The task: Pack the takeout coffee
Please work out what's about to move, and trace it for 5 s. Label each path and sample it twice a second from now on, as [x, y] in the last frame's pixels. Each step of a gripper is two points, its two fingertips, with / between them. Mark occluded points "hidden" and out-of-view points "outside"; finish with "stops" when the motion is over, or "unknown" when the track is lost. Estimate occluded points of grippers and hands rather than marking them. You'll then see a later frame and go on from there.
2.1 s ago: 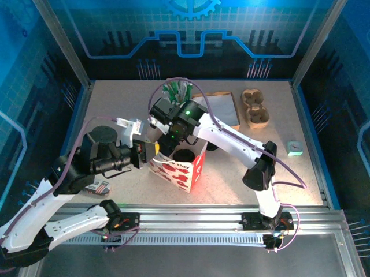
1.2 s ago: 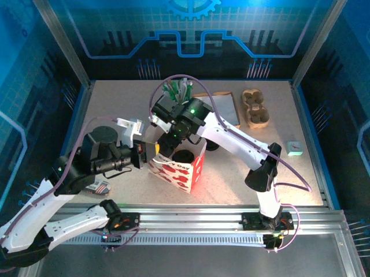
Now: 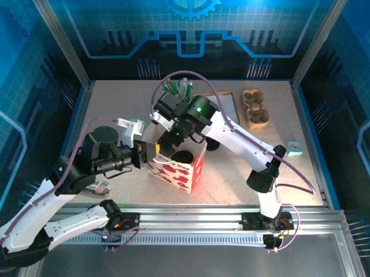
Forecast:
robot's left gripper: [159, 147]/[159, 147] [160, 147]/[160, 147] [160, 147]/[160, 147] [160, 147]/[160, 147] [158, 146]/[161, 147] [154, 143]/[162, 145] [147, 137]/[159, 141] [137, 122]/[157, 129] [128, 108]/[152, 111] [139, 88]/[155, 87] [154, 75]/[166, 73]
robot's right gripper: [166, 148]/[181, 129] [166, 146]/[182, 127] [168, 144]/[183, 125] [171, 141]/[187, 121] [178, 137]/[195, 117] [184, 130]/[203, 111] [194, 120]/[216, 104] [204, 111]/[227, 100] [207, 106]/[230, 98] [205, 98]/[227, 93] [206, 106]/[226, 102]

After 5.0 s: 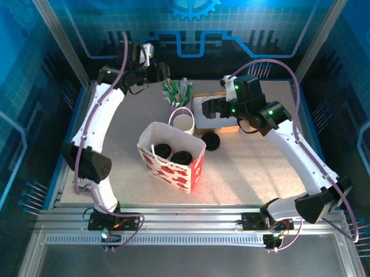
green wrapped straw: [175, 92] [175, 92] [175, 93] [175, 93] [175, 93] [175, 90] [175, 88] [172, 85] [172, 89] stops
robot's left gripper: [154, 75]/[166, 73] [163, 80]/[173, 78] [169, 85]/[177, 84] [172, 84]/[175, 84] [175, 85]/[175, 85] [171, 74]/[171, 74] [169, 70]/[169, 70] [165, 65]/[165, 65] [165, 73]/[165, 73] stops
robot's right gripper: [206, 106]/[227, 102] [209, 104]/[229, 100] [204, 103]/[224, 100] [203, 104]/[222, 100] [202, 104]/[221, 100] [201, 104]/[220, 101] [201, 104]/[220, 101] [199, 106]/[217, 102] [196, 107]/[215, 103] [194, 108]/[213, 104] [190, 109]/[208, 104]

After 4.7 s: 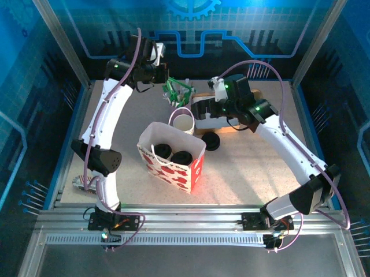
green wrapped straw: [172, 91] [172, 91] [173, 91] [173, 90] [174, 90] [177, 84] [177, 78] [176, 75] [176, 93] [176, 117] [174, 133]
robot's left gripper: [165, 75]/[166, 75] [165, 75]/[165, 75] [167, 75]/[167, 75] [168, 78]/[168, 78] [163, 78]/[170, 78] [159, 76]/[170, 76] [150, 71]/[162, 70] [148, 73]/[160, 72] [138, 73]/[150, 71] [134, 78]/[147, 77] [134, 85]/[146, 83]
robot's right gripper: [193, 109]/[212, 104] [185, 106]/[203, 99] [180, 95]/[193, 84] [176, 89]/[184, 80] [180, 85]/[182, 82] [183, 80]/[185, 78] [183, 73]/[184, 71] [179, 67]/[181, 66] [179, 66]/[180, 65] [177, 98]/[178, 97] [172, 127]/[173, 126]

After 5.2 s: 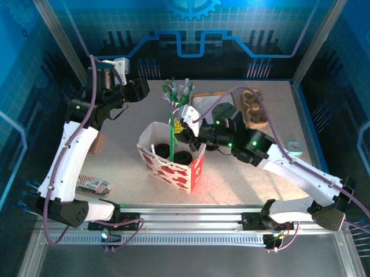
green wrapped straw: [172, 137] [174, 136] [153, 142] [159, 147] [159, 147] [159, 147] [159, 147] [159, 147] [159, 147] [159, 147] hidden
white paper napkin: [216, 111] [216, 111] [216, 111] [216, 111] [216, 111] [216, 111] [216, 111] [215, 104] [205, 97] [185, 102] [171, 124]
robot's left gripper: [134, 86]/[146, 84] [134, 87]/[147, 85] [135, 88]/[147, 87] [137, 95]/[147, 93] [125, 107]/[147, 104] [122, 112]/[143, 109] [120, 110]/[142, 107] [119, 111]/[141, 108] stops
robot's right gripper: [172, 131]/[173, 129] [172, 133]/[173, 131] [172, 137]/[175, 131] [185, 110]/[194, 101] [202, 102]/[218, 97] [204, 112]/[218, 110] [211, 115]/[218, 114] [214, 110]/[216, 110] [219, 92]/[220, 92] [202, 95]/[203, 94] [173, 141]/[173, 141]

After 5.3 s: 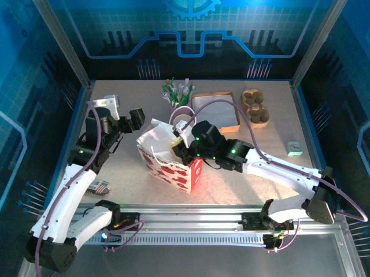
white paper napkin: [163, 140] [168, 142] [172, 144] [173, 144] stops
white paper napkin: [215, 112] [215, 112] [215, 112] [215, 112] [215, 112] [215, 110] [212, 109] [191, 117] [171, 125] [156, 132] [161, 137]
robot's right gripper: [173, 147]/[174, 147] [172, 144]/[178, 137] [176, 128]/[183, 121] [209, 106]/[222, 105] [208, 116]/[220, 115] [213, 115]/[216, 115] [216, 106]/[217, 106] [225, 88]/[226, 88] [189, 107]/[189, 107] [167, 138]/[168, 137] [173, 148]/[174, 147]

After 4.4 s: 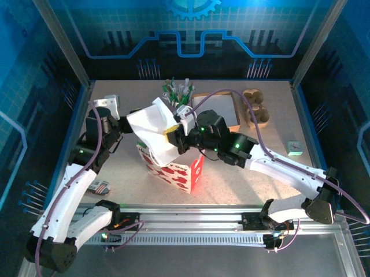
white paper napkin: [155, 131] [160, 136] [163, 142] [163, 145] stops
robot's left gripper: [117, 113]/[139, 110] [117, 113]/[139, 110] [117, 113]/[139, 110] [117, 113]/[139, 110] [108, 114]/[130, 108] [108, 127]/[130, 121] [109, 132]/[131, 127] [112, 135]/[133, 130] [111, 135]/[132, 130] [105, 135]/[126, 129] [108, 132]/[128, 127]
robot's right gripper: [166, 133]/[167, 133] [173, 147]/[173, 147] [176, 149]/[181, 145] [172, 138]/[186, 125] [226, 119]/[250, 107] [241, 130]/[265, 126] [244, 131]/[268, 129] [252, 124]/[275, 124] [247, 127]/[268, 126] [240, 130]/[260, 129] [240, 129]/[260, 127]

